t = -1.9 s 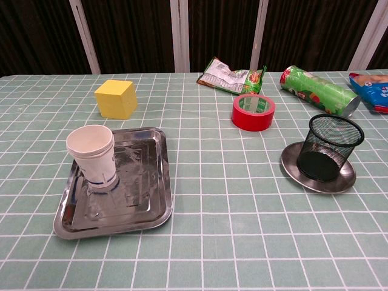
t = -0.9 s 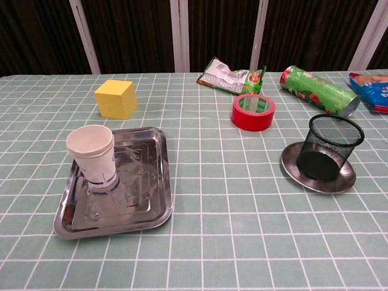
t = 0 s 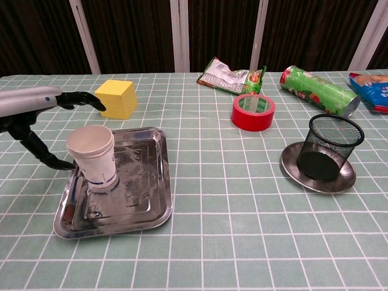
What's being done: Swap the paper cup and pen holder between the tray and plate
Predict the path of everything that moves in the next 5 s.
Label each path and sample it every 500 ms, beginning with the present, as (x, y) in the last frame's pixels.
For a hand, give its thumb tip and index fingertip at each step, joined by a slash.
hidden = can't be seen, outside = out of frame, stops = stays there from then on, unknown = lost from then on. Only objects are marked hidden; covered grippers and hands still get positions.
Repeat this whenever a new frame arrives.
white paper cup: (93, 155) (93, 155) (94, 148) (138, 106) (194, 107) (222, 125) (228, 130) stops
left robot hand: (75, 167)/(105, 110) (82, 175)/(112, 131) (88, 160)/(111, 123) (135, 115)/(152, 76) (193, 115)/(206, 78) (214, 140)/(228, 98) (225, 127)/(241, 76) (207, 101)/(225, 38) outside outside outside
right robot hand: outside outside outside outside outside outside outside outside (387, 124)/(354, 68) (369, 138)/(334, 81) (343, 153)/(309, 99)

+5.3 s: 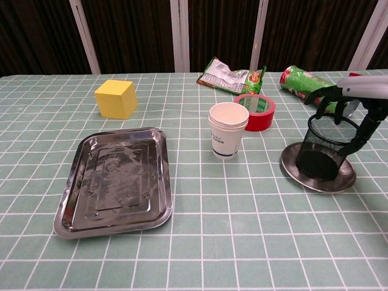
black mesh pen holder: (326, 147) (320, 141) (299, 143) (263, 159) (242, 170) (232, 173) stops
right robot hand: (338, 154)/(305, 103) (328, 149)/(302, 110) (310, 150)/(279, 109) (274, 168)/(244, 123) (260, 180)/(227, 123) (267, 159)/(227, 86) (266, 117)/(238, 54) (251, 124)/(228, 69) (240, 135)/(219, 82) (237, 138)/(217, 97) (230, 139)/(214, 106)

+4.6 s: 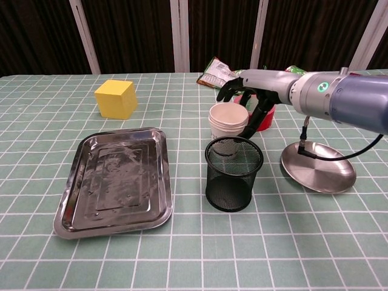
white paper cup: (228, 130) (229, 132) (229, 122) (295, 107) (316, 124) (324, 138) (324, 143) stops
left robot hand: outside outside outside outside outside outside outside (0, 124)/(35, 65) (102, 140)/(142, 87) (178, 157)/(217, 106) (221, 178)/(256, 126)
right robot hand: (236, 138)/(217, 100) (228, 139)/(213, 107) (224, 130)/(216, 97) (292, 113)/(281, 79) (313, 131)/(300, 96) (330, 147)/(306, 98) outside outside outside outside outside

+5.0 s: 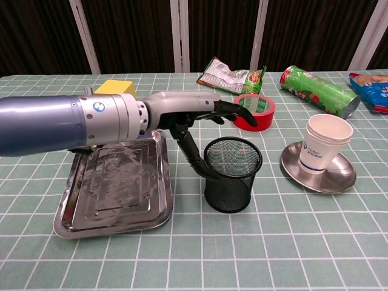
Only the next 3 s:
black mesh pen holder: (231, 175) (230, 176) (224, 161) (162, 114) (117, 142) (105, 160) (109, 164)
left robot hand: (221, 178)/(256, 126) (235, 184)/(267, 137) (233, 168)/(257, 135) (168, 121)/(194, 86) (119, 146)/(146, 113) (98, 160)/(133, 113) outside

